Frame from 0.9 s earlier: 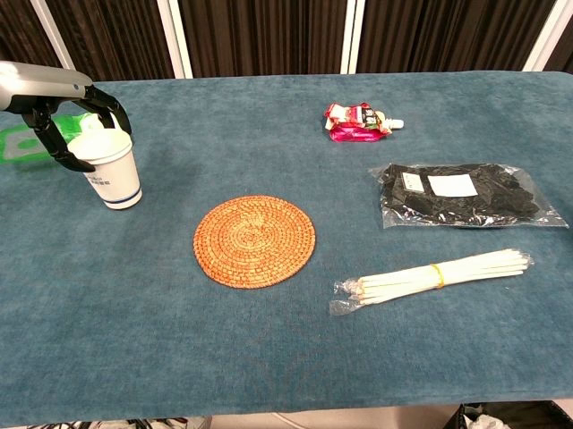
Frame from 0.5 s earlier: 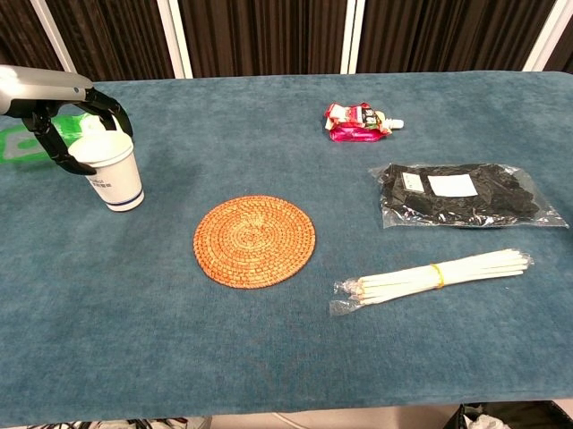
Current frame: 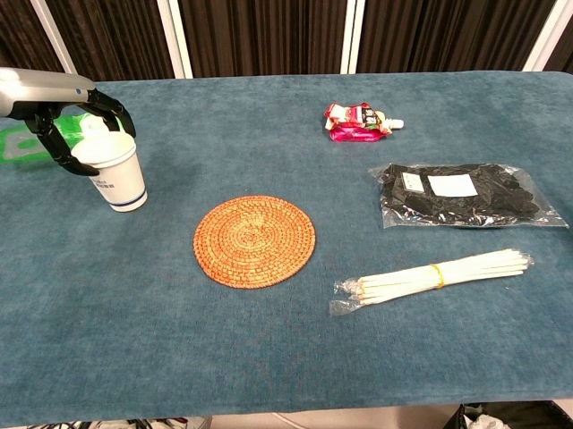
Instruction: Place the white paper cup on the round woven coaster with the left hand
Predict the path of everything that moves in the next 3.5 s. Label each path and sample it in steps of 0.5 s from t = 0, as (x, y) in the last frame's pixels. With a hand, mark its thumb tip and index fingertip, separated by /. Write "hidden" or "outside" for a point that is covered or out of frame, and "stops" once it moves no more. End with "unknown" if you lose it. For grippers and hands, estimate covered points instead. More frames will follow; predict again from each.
white paper cup: (113, 171) (135, 160) (189, 153) (254, 176) (255, 207) stops
robot hand: (97, 173)/(134, 136) (117, 161)/(153, 121) (169, 154)/(209, 113) (238, 178)/(281, 139) (237, 213)/(288, 168) (224, 222)/(296, 145) (135, 139)/(199, 45) outside

